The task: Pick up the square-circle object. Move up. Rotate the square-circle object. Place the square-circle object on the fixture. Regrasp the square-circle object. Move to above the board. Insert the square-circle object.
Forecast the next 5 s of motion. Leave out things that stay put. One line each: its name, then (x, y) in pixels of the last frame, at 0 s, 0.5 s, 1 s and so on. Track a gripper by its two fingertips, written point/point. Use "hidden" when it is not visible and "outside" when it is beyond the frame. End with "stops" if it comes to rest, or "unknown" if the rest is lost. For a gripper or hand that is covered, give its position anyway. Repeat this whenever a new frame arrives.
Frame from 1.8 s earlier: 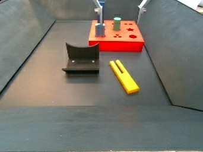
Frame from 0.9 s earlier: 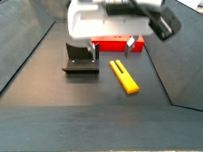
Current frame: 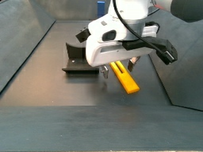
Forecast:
yellow two-pronged square-circle object: (124, 77) (124, 77) (124, 77) (123, 76) (122, 76) (122, 70) (126, 62) (128, 57) (130, 53) (130, 51) (128, 50)
gripper: (107, 76)/(128, 71) (113, 78)/(133, 72) (114, 79)/(133, 73) (119, 76)/(127, 73) (116, 76)/(125, 73) (116, 71)/(125, 69) (118, 63)/(128, 60) (123, 52)/(133, 50) (123, 50)/(134, 50) (123, 49)/(135, 51) (123, 48)/(135, 52)

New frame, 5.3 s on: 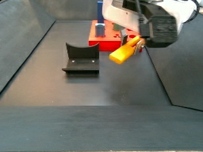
yellow two-pronged square-circle object: (128, 49) (128, 49) (129, 48) (130, 49) (130, 50) (131, 50) (132, 50) (132, 51) (131, 55) (130, 63) (128, 68)
gripper: (124, 48)/(134, 53) (125, 47)/(133, 53) (127, 47)/(131, 54) (129, 47)/(129, 54) (131, 47)/(127, 53) (132, 48)/(125, 52) (134, 49)/(124, 51) (134, 50)/(123, 50) (134, 55)/(123, 55) (132, 64)/(122, 64) (131, 68)/(121, 69)

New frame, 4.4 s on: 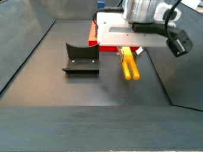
yellow two-pronged square-circle object: (130, 62) (129, 67) (128, 72) (126, 73) stops
gripper: (133, 62)/(122, 62) (131, 67)/(121, 68) (130, 71)/(120, 71) (136, 70)/(113, 71) (138, 60)/(114, 60) (140, 50)/(115, 51) (138, 51)/(117, 56) (135, 49)/(120, 59) (131, 47)/(124, 61) (127, 47)/(129, 62) (123, 47)/(134, 62)

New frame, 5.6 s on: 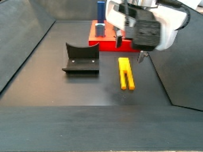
yellow two-pronged square-circle object: (126, 73) (126, 73) (126, 73) (126, 73) (126, 73) (126, 73) (126, 71) (128, 64) (129, 56) (131, 46) (134, 33)
gripper: (119, 48)/(138, 60) (116, 49)/(140, 58) (115, 52)/(141, 56) (116, 54)/(141, 56) (115, 63)/(139, 64) (114, 69)/(137, 70) (120, 72)/(130, 72) (121, 64)/(132, 64) (121, 57)/(133, 57) (123, 46)/(135, 47) (125, 33)/(138, 34)

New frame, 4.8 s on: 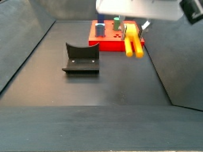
yellow two-pronged square-circle object: (133, 39) (137, 24) (120, 20) (105, 16) (93, 15) (85, 16) (81, 16) (82, 19) (83, 35) (83, 49) (83, 49)
gripper: (124, 38)/(137, 39) (126, 24)/(140, 25) (112, 19)/(124, 20) (99, 16)/(111, 17) (88, 15)/(100, 16) (79, 15)/(92, 17) (75, 14)/(87, 15) (75, 14)/(88, 14) (77, 31)/(88, 31) (77, 48)/(87, 48) (73, 50)/(91, 49)

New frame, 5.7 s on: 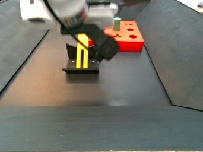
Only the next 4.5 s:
gripper: (67, 32)/(91, 31) (71, 23)/(97, 22) (86, 23)/(112, 22) (102, 29)/(126, 30) (104, 29)/(124, 33) (106, 30)/(122, 36) (108, 31)/(119, 36) (109, 33)/(114, 34) (111, 34)/(113, 33) (103, 34)/(103, 33)

